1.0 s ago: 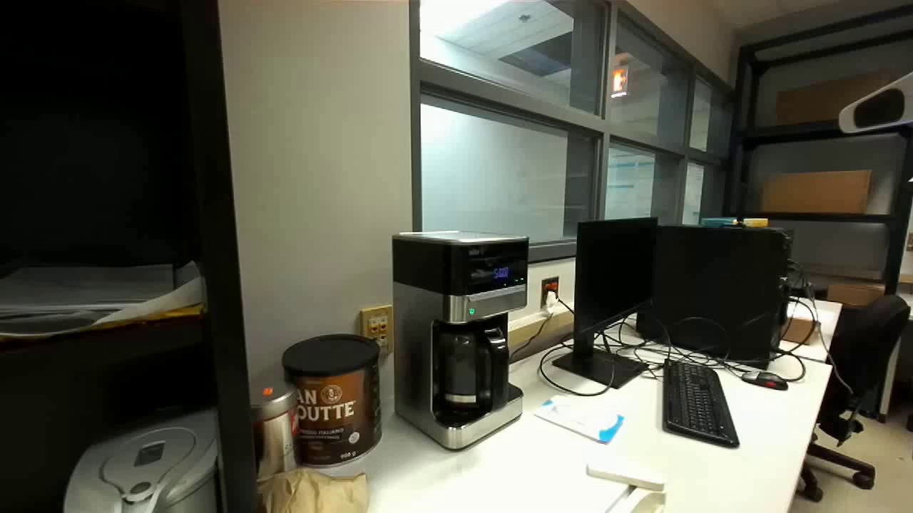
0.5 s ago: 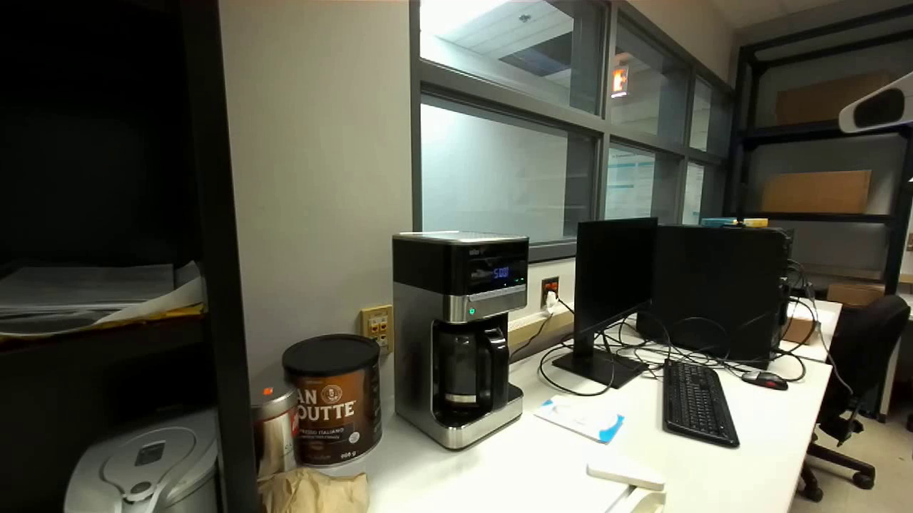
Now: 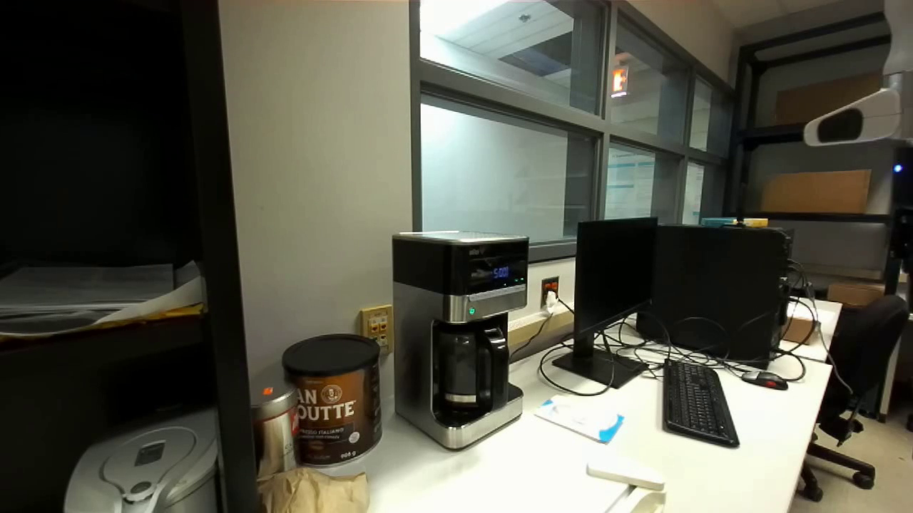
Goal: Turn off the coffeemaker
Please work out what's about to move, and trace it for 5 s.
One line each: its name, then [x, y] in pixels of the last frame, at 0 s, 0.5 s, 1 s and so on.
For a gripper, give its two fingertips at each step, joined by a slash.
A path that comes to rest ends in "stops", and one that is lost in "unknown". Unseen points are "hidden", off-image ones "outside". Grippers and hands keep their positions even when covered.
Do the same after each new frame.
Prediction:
gripper: outside [782, 320]/[823, 369] [691, 326]/[716, 358] [625, 328]/[627, 332] [570, 312]/[570, 312] [539, 299]/[539, 300] [521, 308]/[522, 309] [505, 311]/[505, 311] [487, 313]/[487, 314] [479, 313]/[479, 314] [473, 314]/[474, 315]

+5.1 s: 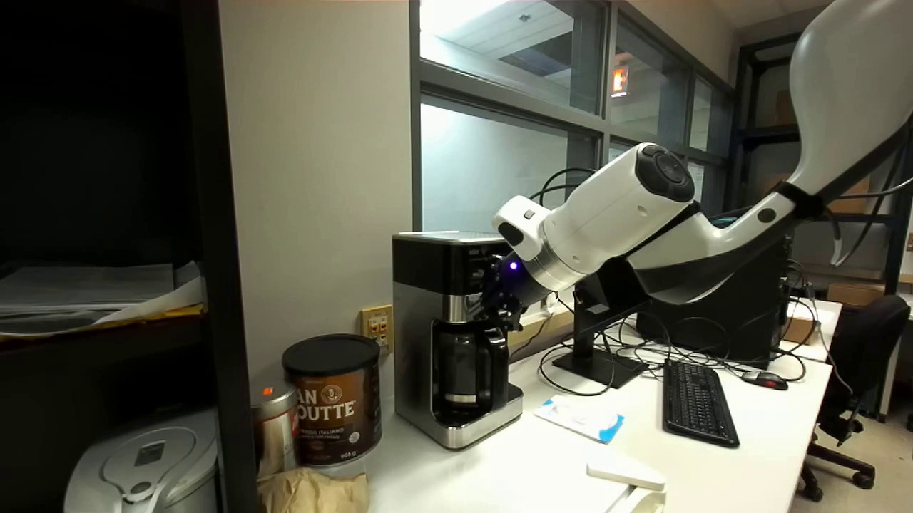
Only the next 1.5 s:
gripper: [473, 314]/[473, 315] [472, 316]/[472, 317] [496, 314]/[497, 315] [529, 326]/[530, 327]

